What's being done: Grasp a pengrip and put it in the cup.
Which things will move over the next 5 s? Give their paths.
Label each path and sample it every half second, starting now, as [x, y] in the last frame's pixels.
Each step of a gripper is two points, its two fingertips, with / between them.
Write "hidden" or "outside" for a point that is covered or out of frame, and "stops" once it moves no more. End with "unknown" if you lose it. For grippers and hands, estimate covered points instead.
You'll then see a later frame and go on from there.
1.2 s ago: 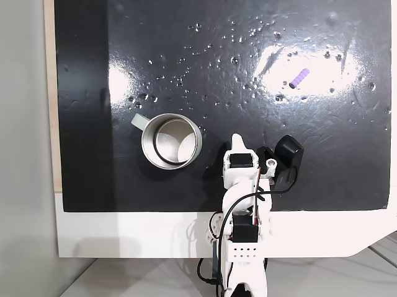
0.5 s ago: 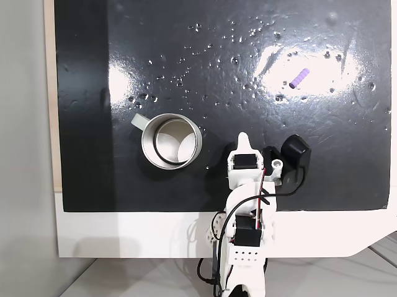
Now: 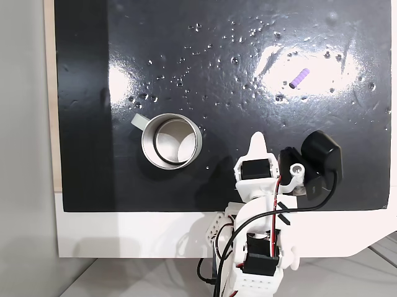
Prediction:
gripper: [263, 133]/[263, 133] [302, 112]/[301, 109] [337, 77]/[333, 69] [329, 64]/[312, 41] [306, 85]/[290, 65] [305, 84]/[290, 68] [308, 80]/[307, 78] [297, 81]/[296, 80] [241, 99]/[240, 98] [186, 129]/[186, 128] [178, 139]/[162, 122]

